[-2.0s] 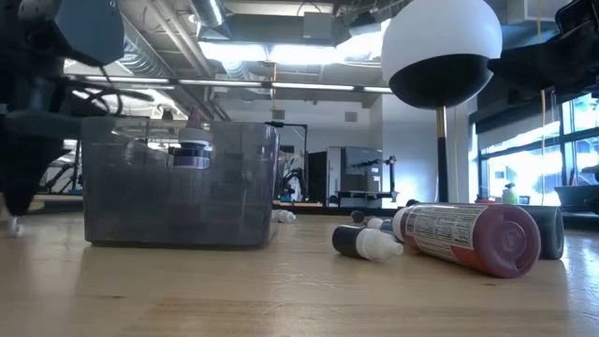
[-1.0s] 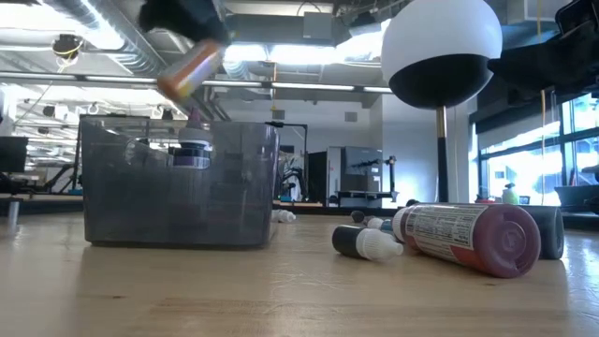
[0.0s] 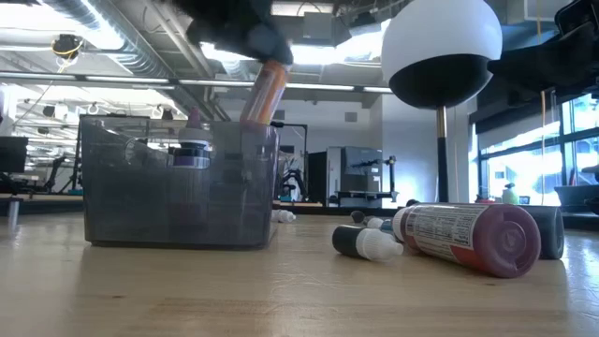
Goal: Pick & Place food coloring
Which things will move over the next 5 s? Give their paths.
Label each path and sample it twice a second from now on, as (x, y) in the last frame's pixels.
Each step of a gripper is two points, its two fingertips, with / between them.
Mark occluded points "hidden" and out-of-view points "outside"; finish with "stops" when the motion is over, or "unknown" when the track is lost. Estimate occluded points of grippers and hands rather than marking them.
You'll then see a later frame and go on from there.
orange food coloring bottle: (264, 99) (261, 129) (247, 155) (235, 177) (228, 178) (221, 178) stops
robot's left gripper: (279, 59)/(289, 57) (267, 93)/(278, 91) (265, 117)/(279, 116) (266, 119)/(281, 118) (266, 99)/(281, 99) (287, 65)/(300, 58) (317, 64)/(325, 50) (240, 62)/(242, 49) (178, 98)/(162, 85) (29, 126)/outside (121, 146)/(112, 136)

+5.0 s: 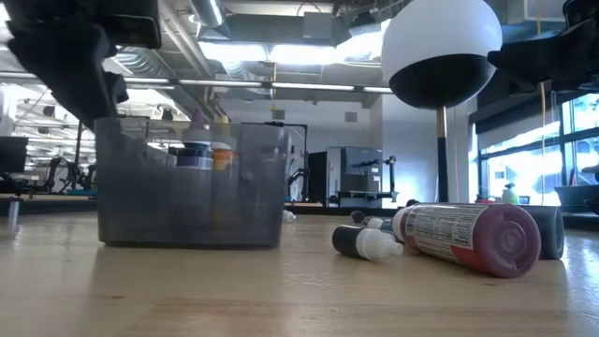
translucent gray bin: (191, 183) (194, 183) (194, 183) (194, 183) (194, 183) (194, 183) (194, 183) (194, 183) (186, 183) (180, 183) (177, 183)
small dark dropper bottle: hidden hidden hidden hidden hidden hidden hidden (185, 101) (168, 155) (152, 202) (135, 220)
robot's left gripper: (121, 146)/(112, 136) (25, 175)/(2, 165) outside outside outside outside outside (171, 89)/(166, 85) (167, 164)/(161, 162) (157, 185)/(149, 184) (155, 187)/(143, 183)
robot's right gripper: (499, 51)/(486, 57) (499, 54)/(486, 60) (499, 55)/(486, 61) (492, 62)/(481, 67) stops

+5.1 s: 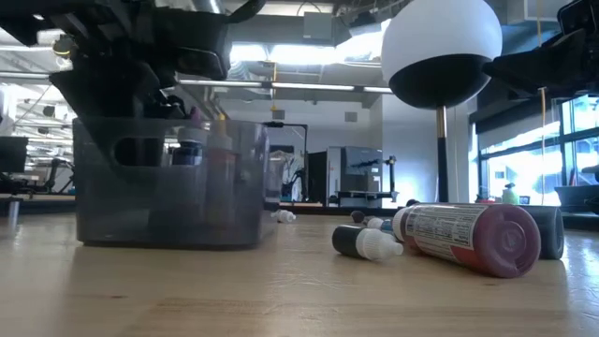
small dark dropper bottle: (131, 224) (118, 225) (118, 225) (118, 225) (118, 225) (118, 225) (118, 225) (118, 225) (118, 225) (118, 225) (113, 226)
small red-labeled dropper bottle: hidden hidden hidden hidden hidden hidden hidden hidden (101, 69) (183, 99) (156, 186)
robot's left gripper: (149, 186)/(133, 181) (90, 110)/(74, 94) (3, 124)/outside outside outside outside outside outside (73, 102)/(64, 98) (208, 94)/(204, 89) (187, 176)/(178, 175)

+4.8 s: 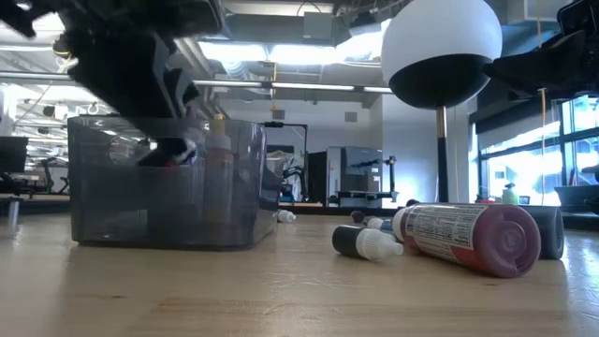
small dark dropper bottle: (118, 225) (105, 227) stops
small red-labeled dropper bottle: (167, 158) (140, 227) stops
black food coloring bottle: (496, 229) (496, 229) (496, 229) (496, 229) (496, 229) (496, 229) (496, 229) (500, 229) (495, 228) (490, 227) (447, 186)
robot's left gripper: (190, 156)/(184, 153) (181, 185)/(171, 185) (194, 134)/(181, 129) outside (177, 3)/outside (176, 5)/outside (176, 6)/outside (176, 12)/(169, 2) stops
robot's right gripper: (491, 65)/(481, 70) (491, 65)/(481, 70) (493, 40)/(482, 48) (456, 48)/(446, 56) (412, 86)/(407, 95) (415, 158)/(417, 172) (413, 174)/(419, 188) (428, 218)/(430, 226) (427, 236)/(429, 239) (425, 234)/(426, 236) (400, 187)/(398, 189)

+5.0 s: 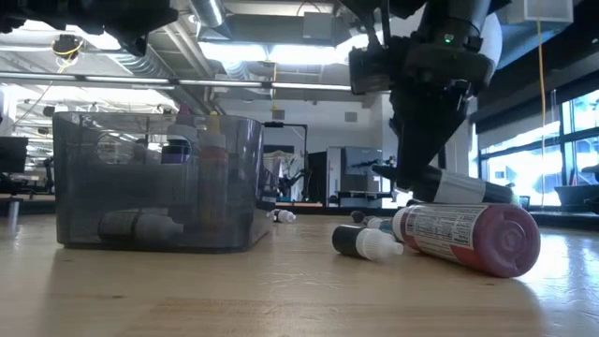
orange food coloring bottle: (212, 179) (212, 179) (212, 179) (212, 179) (212, 179) (196, 179) (190, 179) (186, 178) (181, 178) stops
purple food coloring bottle: (180, 175) (180, 175) (180, 175) (180, 175) (180, 175) (169, 174) (164, 174) (160, 174) stops
black food coloring bottle: (447, 186) (402, 154) (322, 45) (279, 86) (236, 126) (219, 155) (215, 166) (214, 171) (214, 177) stops
robot's left gripper: (176, 14)/(168, 5) (176, 14)/(168, 5) (175, 15)/(167, 6) (175, 16)/(167, 7) (175, 18)/(167, 9) (174, 19)/(167, 11) (174, 20)/(167, 12) (174, 20)/(167, 12) (174, 20)/(167, 12) (174, 22)/(166, 14) (173, 28)/(165, 19)
robot's right gripper: (400, 187)/(398, 189) (358, 146)/(357, 147) (293, 9)/(296, 19) (250, 11)/(255, 22) (217, 84)/(226, 89) (204, 111)/(214, 115) (192, 127)/(204, 130) (194, 132)/(208, 137) (193, 120)/(210, 125) (185, 73)/(209, 86) (270, 56)/(285, 78)

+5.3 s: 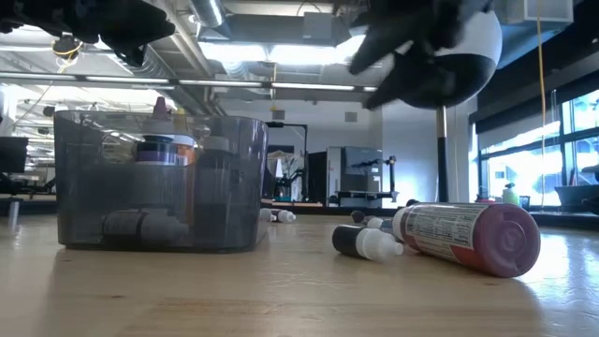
red food coloring bottle: (465, 236) (465, 236) (479, 237) (497, 231) (455, 178) (367, 92) (304, 63) (269, 88) (253, 133) (248, 159) (247, 169)
robot's right gripper: (350, 73)/(366, 108) (397, 169)/(423, 196) (394, 224)/(427, 241) (418, 242)/(430, 247) (415, 187)/(422, 192) (312, 50)/(319, 57) outside (244, 39)/(249, 49) (239, 80)/(245, 88) (236, 120)/(246, 126) (238, 107)/(249, 114)

